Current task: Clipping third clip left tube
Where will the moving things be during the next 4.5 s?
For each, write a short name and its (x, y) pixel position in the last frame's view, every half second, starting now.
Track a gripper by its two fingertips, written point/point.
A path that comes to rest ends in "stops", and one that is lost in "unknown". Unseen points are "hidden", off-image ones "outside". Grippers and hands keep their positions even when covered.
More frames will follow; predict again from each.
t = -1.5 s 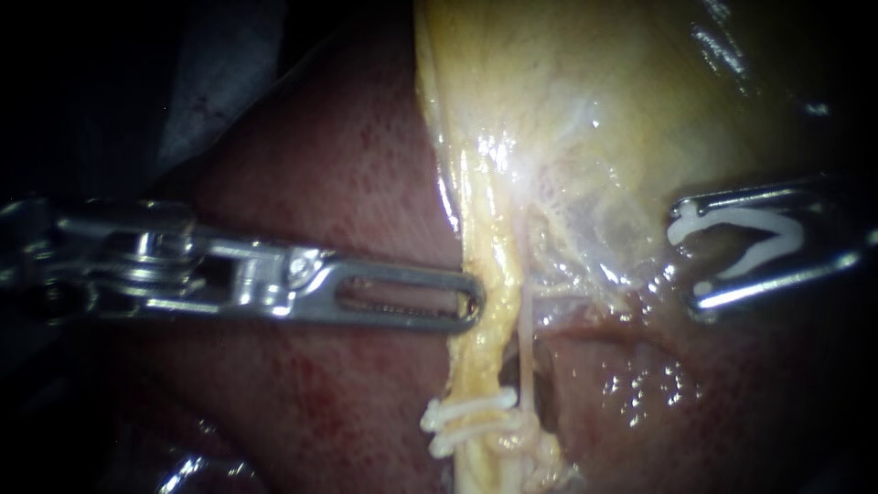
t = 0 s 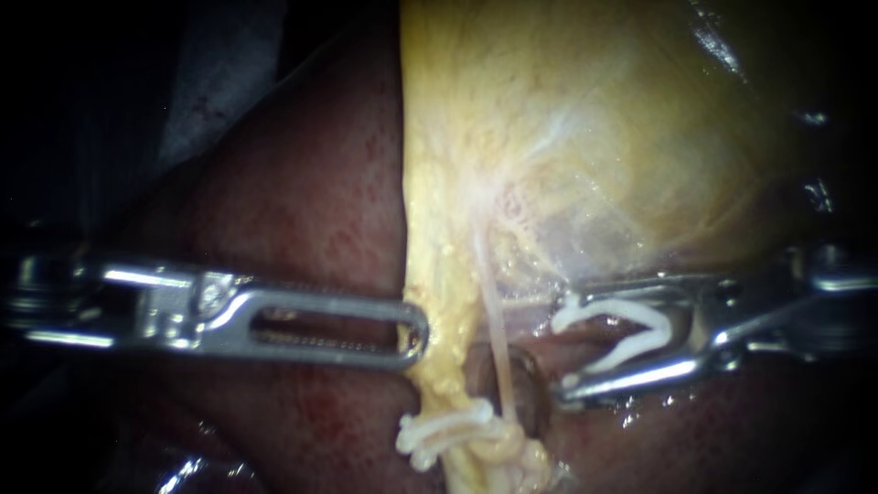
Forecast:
white surgical clip: (617, 343) (531, 390) (495, 394) (451, 403) (427, 411) (427, 406) (433, 398) (439, 390) (432, 389) (428, 388)
right gripper: (557, 295)/(558, 398) (476, 351)/(471, 443) (444, 360)/(435, 446) (403, 369)/(399, 454) (380, 382)/(374, 462) (380, 376)/(372, 455) (385, 366)/(376, 444) (390, 355)/(380, 434) (378, 368)/(371, 415) (372, 376)/(366, 403)

